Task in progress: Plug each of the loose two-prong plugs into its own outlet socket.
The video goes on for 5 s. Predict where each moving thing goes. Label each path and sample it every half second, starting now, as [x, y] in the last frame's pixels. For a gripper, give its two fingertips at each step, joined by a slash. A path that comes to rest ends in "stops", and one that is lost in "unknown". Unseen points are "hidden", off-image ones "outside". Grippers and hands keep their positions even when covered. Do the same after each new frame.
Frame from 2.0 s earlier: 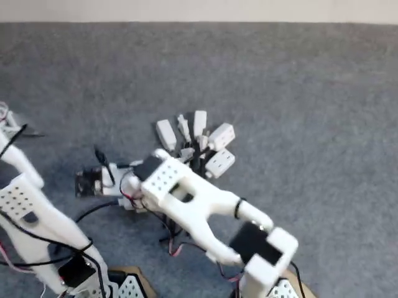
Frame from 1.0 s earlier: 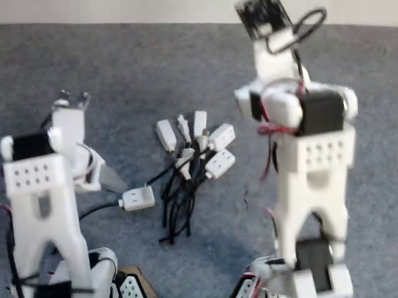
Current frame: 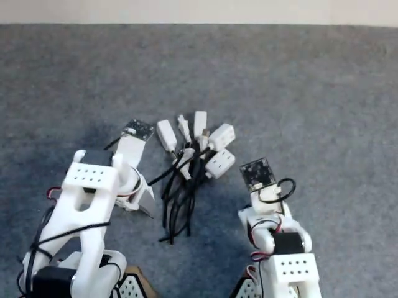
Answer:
white outlet socket with black cord: [127, 202] [123, 200] [124, 190] [124, 181] hidden hidden hidden hidden hidden hidden [15, 135]
white two-prong plug with black cord: [155, 181] hidden hidden [153, 163] [143, 143] [127, 108] [114, 81] hidden hidden hidden hidden
left gripper: [154, 217]/[115, 199] [133, 206]/[123, 194] [133, 199]/[122, 185] [133, 191]/[122, 177] [123, 178]/[111, 165] [107, 160]/[95, 151] [84, 142]/[72, 138] [34, 125]/[22, 130] [18, 117]/[2, 127] [26, 115]/[3, 127] [151, 121]/[123, 122]
right gripper: [249, 208]/[261, 204] [248, 196]/[259, 192] stops

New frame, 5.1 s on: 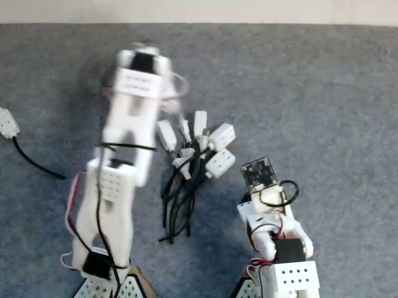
white outlet socket with black cord: [170, 148] [170, 148] [152, 148] [128, 143] [88, 118] hidden hidden hidden [138, 212] stops
left gripper: [182, 123]/[152, 121] [178, 135]/[158, 133] [157, 134]/[140, 133] [131, 127]/[116, 127] [98, 111]/[83, 111] [120, 171]/[107, 164] [141, 217]/[128, 205] [137, 202]/[124, 191] [114, 174]/[103, 171] [103, 155]/[94, 157] [105, 150]/[95, 154]
right gripper: [246, 196]/[257, 192] [246, 196]/[257, 192] [246, 196]/[257, 192] [246, 196]/[257, 192] [246, 196]/[257, 193] [244, 197]/[255, 193] [242, 198]/[253, 194] [242, 199]/[253, 194] [242, 200]/[253, 196] [233, 198]/[244, 192] [210, 188]/[221, 182]

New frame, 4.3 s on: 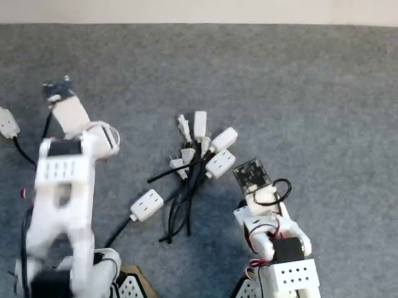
white outlet socket with black cord: [212, 148] [212, 148] [212, 148] [217, 147] [239, 142] [261, 137] [275, 134] stops
white two-prong plug with black cord: [182, 179] [183, 179] [183, 180] [183, 180] hidden hidden hidden [255, 172] [250, 176] [251, 177] [250, 183]
white outlet socket with black cord: [199, 135] [199, 135] [199, 135] [200, 135] [202, 133] [205, 132] stops
white two-prong plug with black cord: [187, 164] [187, 164] [187, 164] [188, 163] [192, 159] [196, 154] [198, 151] stops
left gripper: [103, 156]/[93, 158] [104, 152]/[94, 155] [106, 147]/[96, 152] [107, 143]/[96, 149] [107, 143]/[96, 149] [107, 143]/[96, 149] [108, 143]/[97, 149] stops
right gripper: [242, 202]/[253, 197] [219, 192]/[230, 186] [196, 183]/[207, 175] [185, 174]/[196, 166] [223, 171]/[233, 163] [260, 167]/[271, 161] [271, 166]/[281, 159] [247, 169]/[256, 161] [243, 173]/[252, 165] [244, 174]/[253, 166] [243, 179]/[252, 171]

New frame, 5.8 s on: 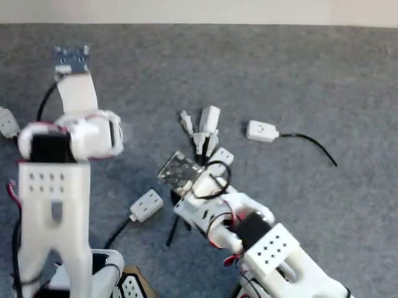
white two-prong plug with black cord: hidden hidden hidden [172, 183] [173, 186] [174, 190] [173, 191] [176, 189] [159, 194] [152, 196] [151, 196]
left gripper: [129, 133]/[107, 140] [140, 189]/[118, 192] [141, 197]/[121, 197] [143, 205]/[124, 201] [143, 203]/[123, 200] [142, 199]/[122, 198] [96, 153]/[78, 161] [57, 134]/[36, 145] [44, 131]/[23, 143] [42, 131]/[22, 143] [40, 132]/[19, 144]
right gripper: [173, 196]/[183, 188] [170, 202]/[178, 194] [168, 192]/[176, 184] [165, 183]/[175, 175] [165, 184]/[175, 176] [166, 188]/[175, 180] [166, 189]/[175, 181] [169, 182]/[179, 178] [157, 184]/[168, 186] [153, 184]/[164, 189] [152, 184]/[163, 189]

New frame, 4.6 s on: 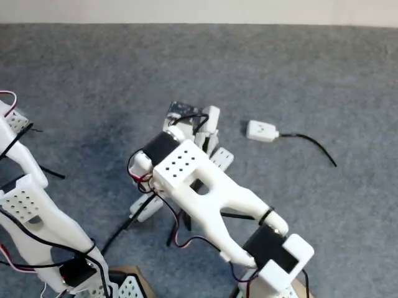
white outlet socket with black cord: [139, 212] [139, 212] [139, 212] [139, 212] [139, 212] [139, 212] [139, 212] [140, 212] [142, 210] [142, 212] [135, 221]
white two-prong plug with black cord: [152, 196] [151, 196] [149, 197] [149, 197] [149, 197] [151, 196] [154, 192] [159, 186] [167, 179] [166, 182] [158, 193]
left gripper: [42, 131]/[22, 143] [39, 132]/[18, 144] [37, 133]/[16, 145] [37, 133]/[16, 145] [37, 133]/[16, 145] [37, 133]/[16, 145] [36, 133]/[16, 145] stops
right gripper: [152, 184]/[164, 189] [151, 184]/[163, 189] [149, 185]/[160, 190] [149, 185]/[160, 190] [149, 186]/[160, 191] [150, 185]/[161, 189] [152, 182]/[163, 187] [156, 179]/[167, 184] [163, 175]/[173, 180] [161, 177]/[172, 183] [154, 185]/[165, 190]

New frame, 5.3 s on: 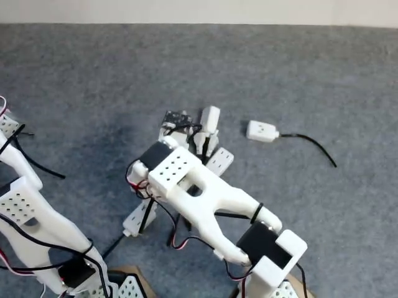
white outlet socket with black cord: [131, 227] [140, 216] [147, 207] stops
white two-prong plug with black cord: [153, 199] [177, 183] [196, 171] hidden hidden hidden hidden [195, 186] [189, 184] [202, 191] [213, 197]
left gripper: [34, 135]/[14, 147] [36, 133]/[16, 145] [44, 124]/[20, 137] [78, 104]/[39, 118] [144, 159]/[97, 163] [176, 176]/[127, 176] [183, 183]/[132, 180] [180, 179]/[130, 176] [177, 177]/[128, 174] [148, 157]/[99, 162] [126, 143]/[78, 154]
right gripper: [149, 189]/[160, 194] [165, 164]/[176, 163] [177, 146]/[187, 140] [175, 158]/[184, 150] [182, 171]/[191, 163] [180, 172]/[191, 165] [178, 163]/[189, 156] [178, 173]/[188, 165] [179, 177]/[189, 169] [193, 185]/[203, 177] [204, 191]/[214, 183]

